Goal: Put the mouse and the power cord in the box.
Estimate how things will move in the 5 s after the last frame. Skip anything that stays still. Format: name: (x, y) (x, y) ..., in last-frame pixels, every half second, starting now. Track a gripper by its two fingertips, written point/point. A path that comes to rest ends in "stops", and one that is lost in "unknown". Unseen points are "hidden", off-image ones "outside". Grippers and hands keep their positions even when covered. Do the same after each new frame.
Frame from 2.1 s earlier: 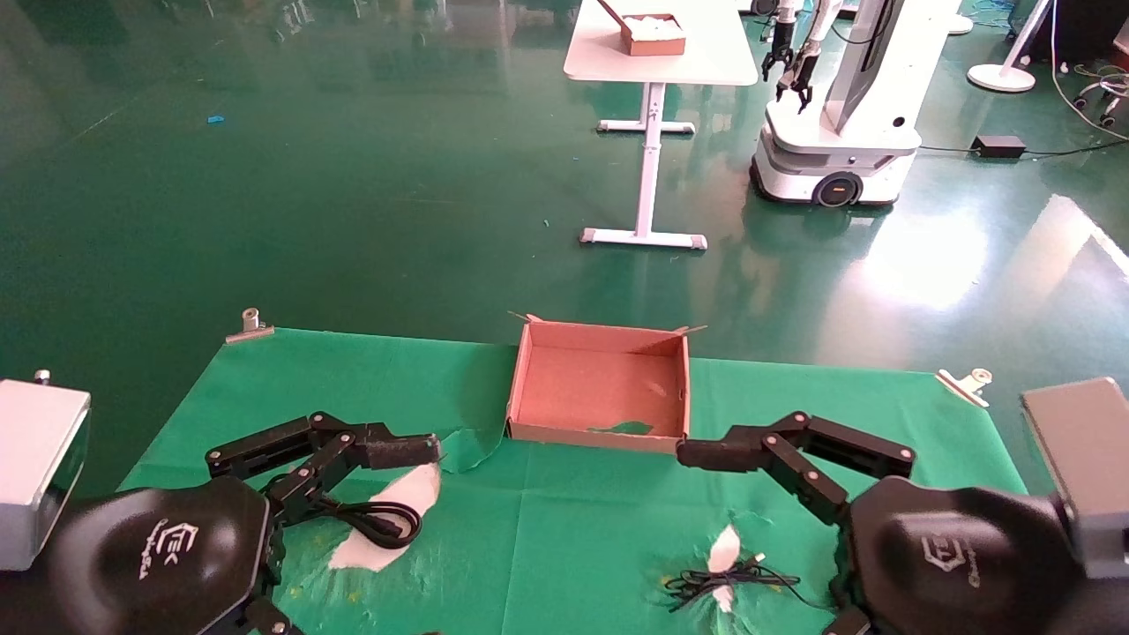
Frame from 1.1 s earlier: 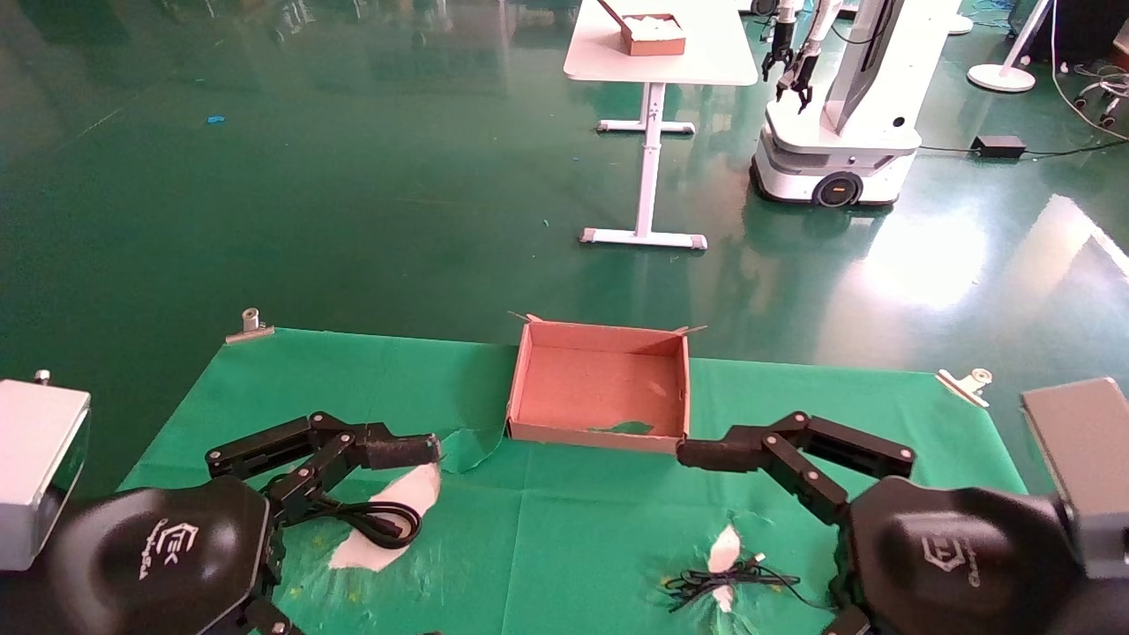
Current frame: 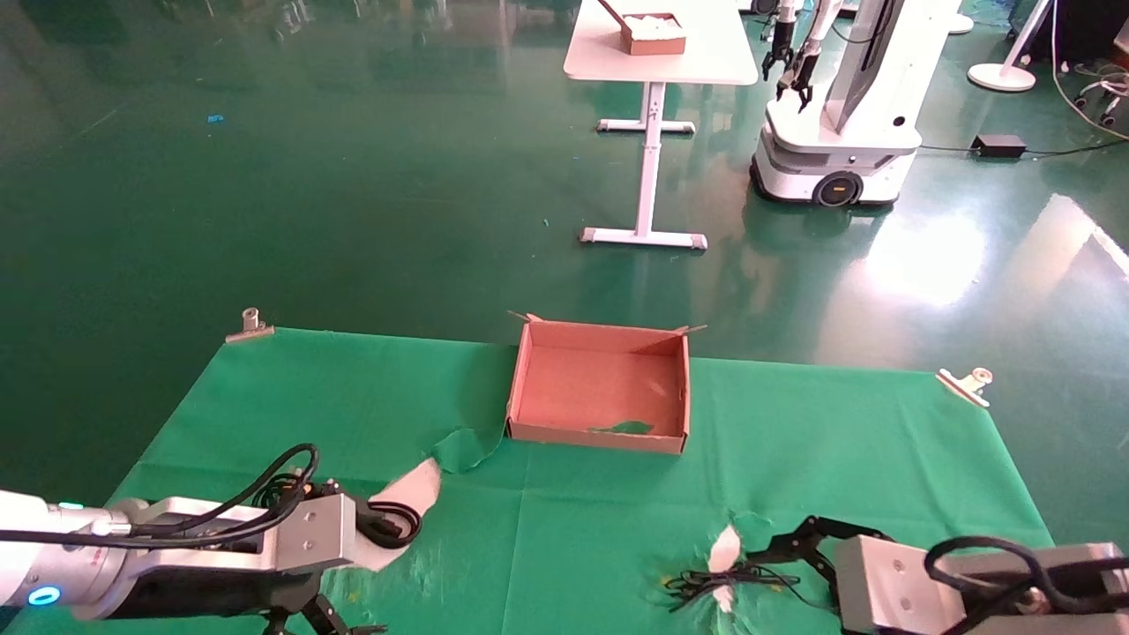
black coiled power cord: (339, 512) (339, 512) (339, 512) (339, 512) (339, 512) (342, 506) (346, 499) (362, 455) (379, 411) (409, 380) (498, 400)
black wired mouse: (875, 589) (875, 589) (875, 589) (875, 589) (875, 589) (875, 589) (875, 589) (861, 571) (847, 553) (836, 524) (835, 456)
robot's left gripper: (371, 615)/(376, 530) (356, 549)/(358, 482) (352, 531)/(353, 466) (352, 530)/(353, 466) (351, 530)/(353, 466) (354, 525)/(355, 470) (356, 514)/(357, 483) (357, 504)/(357, 492) (360, 484)/(360, 473) (480, 365)/(479, 355) (599, 360)/(600, 350)
robot's right gripper: outside/(758, 560) outside/(759, 550) outside/(774, 564) (742, 596)/(734, 519) (732, 588)/(725, 515) (729, 583)/(723, 519) (724, 570)/(720, 532) (721, 557)/(719, 545) (716, 534)/(716, 530) (736, 400)/(737, 397) (834, 284)/(835, 280)

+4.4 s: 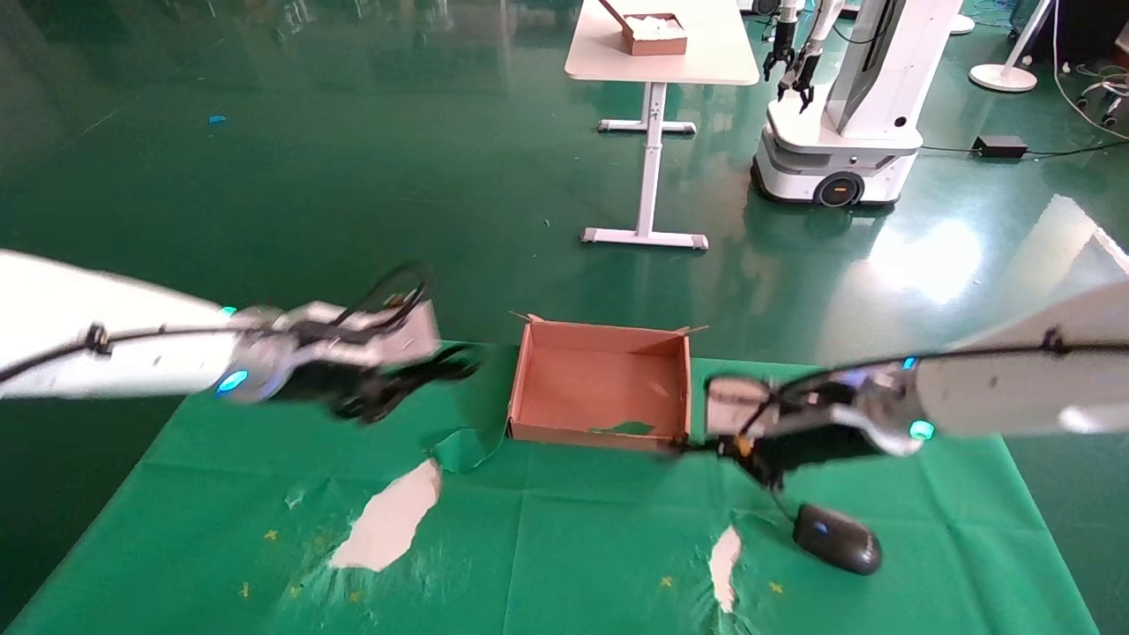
black coiled power cord: (392, 376) (480, 396) (569, 416) (642, 432) (647, 429) stops
black wired mouse: (836, 538) (836, 469) (835, 401) (808, 346) (676, 348) (586, 370) (564, 410) (554, 406) stops
robot's left gripper: (441, 389)/(439, 379) (594, 350)/(594, 339) (601, 380)/(603, 369) (596, 379)/(599, 355) (474, 333)/(470, 285) (431, 344)/(423, 283) (428, 346)/(421, 282) (430, 346)/(422, 282) (430, 347)/(422, 283) (451, 410)/(436, 347) (494, 485)/(471, 421)
robot's right gripper: (722, 432)/(722, 428) (821, 298)/(822, 294) (836, 271)/(836, 267) (813, 266)/(814, 262) (666, 245)/(666, 242) (580, 323)/(580, 319) (602, 366)/(602, 362) (594, 378)/(594, 360) (580, 417)/(592, 371) (590, 444)/(616, 372) (629, 491)/(655, 392)

